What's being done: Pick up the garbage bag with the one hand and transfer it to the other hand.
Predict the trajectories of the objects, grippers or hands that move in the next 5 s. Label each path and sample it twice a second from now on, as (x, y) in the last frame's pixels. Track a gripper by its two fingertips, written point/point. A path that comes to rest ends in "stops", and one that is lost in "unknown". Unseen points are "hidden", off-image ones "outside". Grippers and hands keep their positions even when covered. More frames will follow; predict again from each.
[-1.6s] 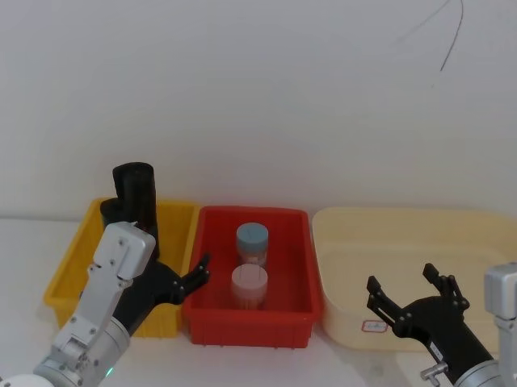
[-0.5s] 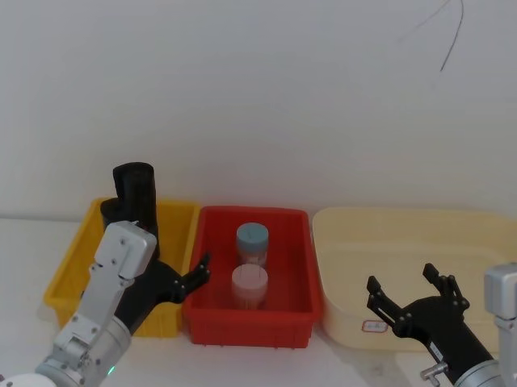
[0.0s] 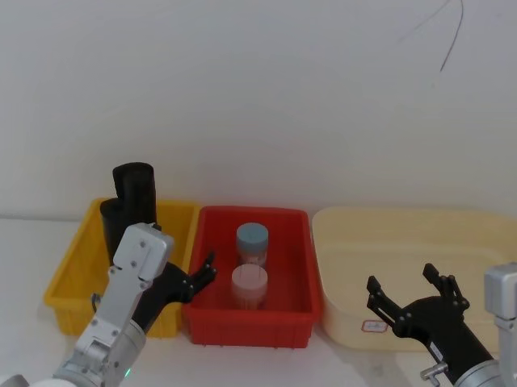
black garbage bag roll: (126, 250) (126, 250) (126, 250) (126, 250) (126, 250) (126, 250) (128, 249) (143, 239) (188, 221) (250, 200) (294, 200)
robot's left gripper: (163, 229)/(214, 256) (134, 239)/(189, 262) (102, 248)/(160, 267) (94, 250)/(151, 264) (89, 237)/(146, 249) (93, 225)/(147, 236) (109, 216)/(154, 226) (127, 206)/(154, 212) (176, 175)/(201, 184) (244, 157)/(268, 170) (323, 155)/(346, 172)

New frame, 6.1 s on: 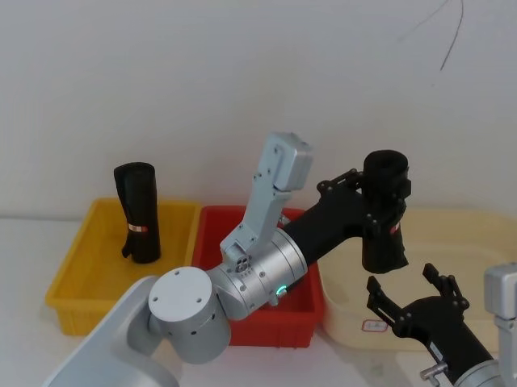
black garbage bag roll: (385, 211) (383, 213) (382, 214) (382, 214) (381, 214) (386, 210) (408, 206) (440, 216) (435, 271) stops
robot's left gripper: (386, 169)/(409, 185) (384, 172)/(407, 187) (384, 173)/(407, 188) (383, 173)/(407, 188) (383, 173)/(407, 188) (378, 169)/(413, 192) (371, 166)/(420, 197) (371, 166)/(420, 197) (371, 166)/(420, 197) (371, 166)/(420, 197) (366, 163)/(415, 194)
robot's right gripper: (371, 280)/(425, 266) (368, 269)/(423, 255) (353, 257)/(406, 241) (343, 246)/(395, 230) (350, 237)/(382, 226) (355, 232)/(384, 223) (378, 225)/(407, 219) (418, 224)/(448, 222) (421, 221)/(472, 218) (422, 191)/(478, 185) (411, 178)/(468, 168)

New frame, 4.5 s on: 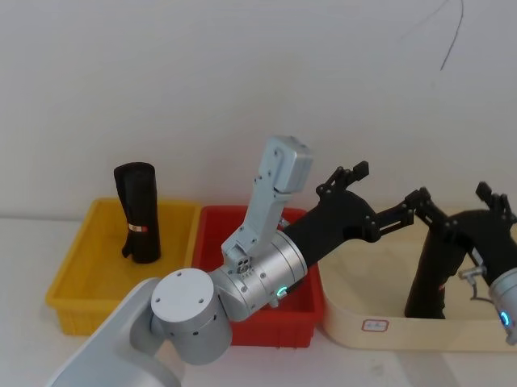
robot's left gripper: (371, 166)/(420, 197) (366, 163)/(415, 194) (316, 147)/(368, 176) (238, 137)/(294, 162) (159, 129)/(220, 152) (130, 126)/(194, 148) (121, 125)/(185, 147) stops
robot's right gripper: (422, 191)/(478, 185) (411, 178)/(468, 168) (394, 189)/(450, 180) (355, 198)/(408, 185) (287, 222)/(337, 201) (230, 270)/(276, 238) (205, 301)/(246, 263) (215, 288)/(254, 254) (225, 289)/(263, 257) (229, 294)/(265, 263) (228, 292)/(258, 267)

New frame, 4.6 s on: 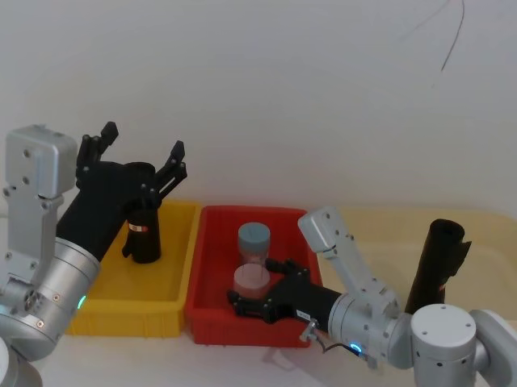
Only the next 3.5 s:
pink-lidded toothpick jar: (251, 287) (247, 287) (269, 256) (292, 226) (333, 216) (355, 235) (378, 259) (389, 269)
robot's right gripper: (228, 294)/(265, 263) (230, 291)/(256, 269) (235, 277)/(261, 258) (277, 213)/(306, 198) (321, 198)/(351, 185) (339, 227)/(368, 214) (346, 235)/(388, 217) (337, 216)/(384, 198)

